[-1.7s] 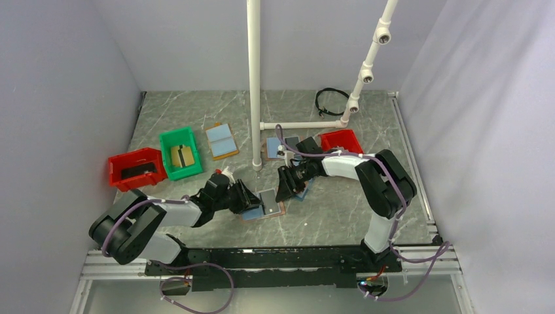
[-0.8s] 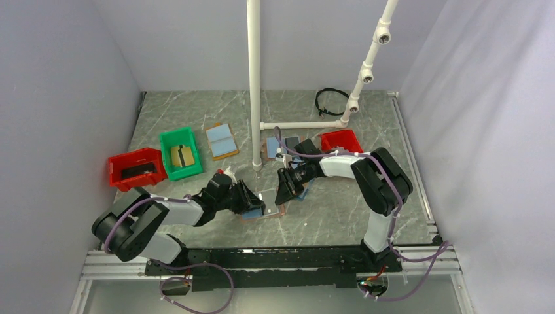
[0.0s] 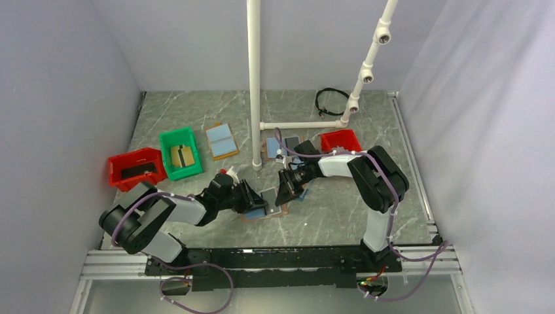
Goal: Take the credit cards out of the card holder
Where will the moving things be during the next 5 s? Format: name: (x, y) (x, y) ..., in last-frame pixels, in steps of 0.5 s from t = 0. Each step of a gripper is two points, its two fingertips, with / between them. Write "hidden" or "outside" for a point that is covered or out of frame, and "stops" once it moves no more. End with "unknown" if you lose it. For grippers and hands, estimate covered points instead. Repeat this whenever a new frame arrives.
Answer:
brown card holder with blue sleeves: (265, 204) (264, 205) (264, 205) (264, 201) (264, 199) (264, 199) (264, 200) (262, 202) (258, 206) (263, 215) (265, 219)
black credit card: (271, 200) (271, 200) (271, 200) (270, 195) (270, 195) (271, 195) (271, 196) (268, 200) (265, 206) (257, 214) (255, 216)
robot's left gripper: (263, 205)/(267, 203) (261, 205)/(268, 200) (262, 203)/(269, 198) (262, 198)/(267, 194) (264, 197)/(266, 195) (263, 197)/(264, 196) (264, 199)/(264, 199) (264, 197)/(264, 197) (257, 201)/(257, 201) (258, 208)/(258, 208) (252, 205)/(258, 204)

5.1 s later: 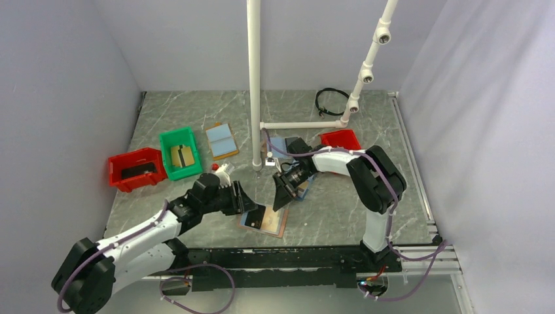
brown card holder with blue sleeves: (265, 219) (265, 219) (265, 219) (265, 219) (265, 219) (265, 219) (265, 219) (265, 219) (264, 219) (256, 217) (248, 215)
black credit card: (255, 216) (255, 216) (255, 216) (256, 216) (256, 216) (256, 216) (256, 216) (256, 216) (254, 215) (244, 212) (222, 194)
gold credit card with black stripe: (272, 220) (272, 220) (272, 220) (272, 220) (272, 220) (272, 220) (272, 220) (272, 220) (272, 220) (264, 217) (257, 213)
robot's left gripper: (249, 207)/(257, 206) (245, 216)/(254, 215) (247, 215)/(256, 213) (248, 214)/(257, 212) (248, 216)/(258, 212) (245, 219)/(256, 215) (248, 219)/(258, 214) (251, 219)/(257, 214) (252, 218)/(252, 218) (242, 217)/(242, 217) (221, 194)/(221, 194)
robot's right gripper: (273, 210)/(274, 209) (270, 212)/(270, 212) (267, 209)/(267, 209) (263, 210)/(263, 210) (262, 209)/(263, 209) (262, 208)/(263, 208) (264, 209)/(265, 209) (264, 210)/(264, 210) (265, 210)/(265, 210) (269, 191)/(270, 191) (277, 188)/(278, 187)

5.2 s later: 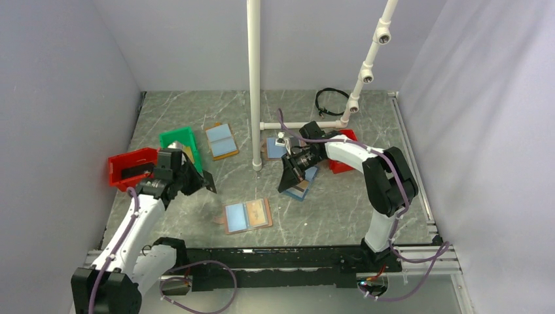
black credit card: (209, 181) (170, 168) (150, 167) (141, 168) (139, 169) hidden (139, 169) stops
robot's left gripper: (207, 183)/(207, 183) (171, 166)/(171, 166) (139, 166)/(139, 166) (128, 169)/(129, 161) (130, 169)/(131, 147) (187, 177)/(195, 160) (224, 205)/(239, 197) (238, 219)/(260, 216) (247, 213)/(269, 210) (247, 213)/(262, 210) (248, 215)/(252, 214)
robot's right gripper: (279, 190)/(279, 190) (279, 191)/(280, 191) (280, 191)/(280, 191) (281, 191)/(281, 190) (283, 189)/(283, 188) (286, 184)/(286, 182) (289, 185)/(289, 180) (287, 190)/(288, 184) (286, 189)/(288, 184) (286, 189)/(288, 184) (280, 198)/(282, 193)

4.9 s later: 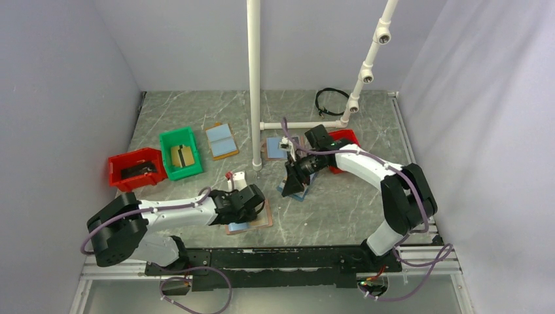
brown card holder with blue sleeves: (249, 216) (254, 213) (258, 211) stops
gold credit card with black stripe: (258, 213) (263, 212) (267, 209) (268, 209) (269, 208) (268, 208) (267, 210) hidden hidden hidden hidden
robot's left gripper: (248, 215)/(253, 214) (254, 213)/(254, 213) (258, 211)/(258, 211) (259, 211)/(259, 211) (260, 211)/(260, 211) (260, 211)/(260, 211) (258, 213)/(265, 209) (261, 213)/(275, 208) (263, 213)/(277, 208) (262, 214)/(273, 209) (263, 213)/(271, 210)
robot's right gripper: (282, 195)/(283, 190) (274, 205)/(278, 202) (273, 203)/(279, 201) (274, 202)/(278, 201) (273, 199)/(277, 197) (272, 205)/(275, 204) (271, 205)/(272, 205) stops

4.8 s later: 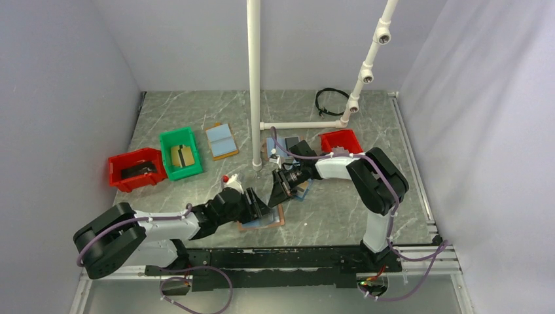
brown card holder with blue sleeves: (261, 214) (261, 214) (260, 214) (259, 214) (259, 215) (260, 215) (260, 216) (261, 215) (263, 213) (265, 209) (268, 204)
gold credit card with black stripe: hidden hidden hidden (269, 212) (269, 212) (269, 211) (259, 214) (257, 215) (258, 213) (263, 209) (268, 204)
robot's left gripper: (262, 214)/(271, 210) (262, 214)/(270, 210) (261, 214)/(269, 211) (261, 215)/(271, 210) (261, 216)/(272, 211) (262, 215)/(266, 213) (252, 220)/(258, 217) (249, 221)/(253, 219) (251, 217)/(251, 217) (257, 214)/(257, 214) (264, 208)/(264, 208)

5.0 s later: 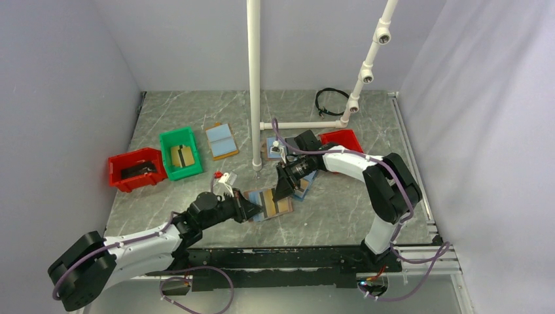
brown card holder with blue sleeves: (269, 204) (271, 200) (271, 201) (257, 214) (255, 217) (255, 217) (258, 217) (259, 217) (262, 215) (267, 210) (269, 208)
gold credit card with black stripe: (268, 204) (269, 200) (269, 201) (270, 199) (274, 199) (277, 197) (280, 192) (282, 190) (283, 189) (285, 187) (285, 186)
robot's left gripper: (264, 208)/(264, 208) (265, 205)/(265, 205) (262, 205)/(262, 205) (254, 208)/(254, 208) (250, 216)/(250, 216) (251, 216)/(251, 216) (259, 213)/(259, 213) (261, 213)/(261, 213) (263, 211)/(263, 211) (272, 203)/(272, 203) (265, 209)/(267, 209)
robot's right gripper: (273, 200)/(274, 197) (273, 200)/(273, 198) (272, 200)/(272, 200) (274, 198)/(274, 198) (279, 198)/(279, 198) (280, 197)/(280, 197) (284, 190)/(284, 190) (286, 189)/(286, 189) (286, 189)/(286, 189) (288, 186)/(288, 186) (289, 185)/(289, 185)

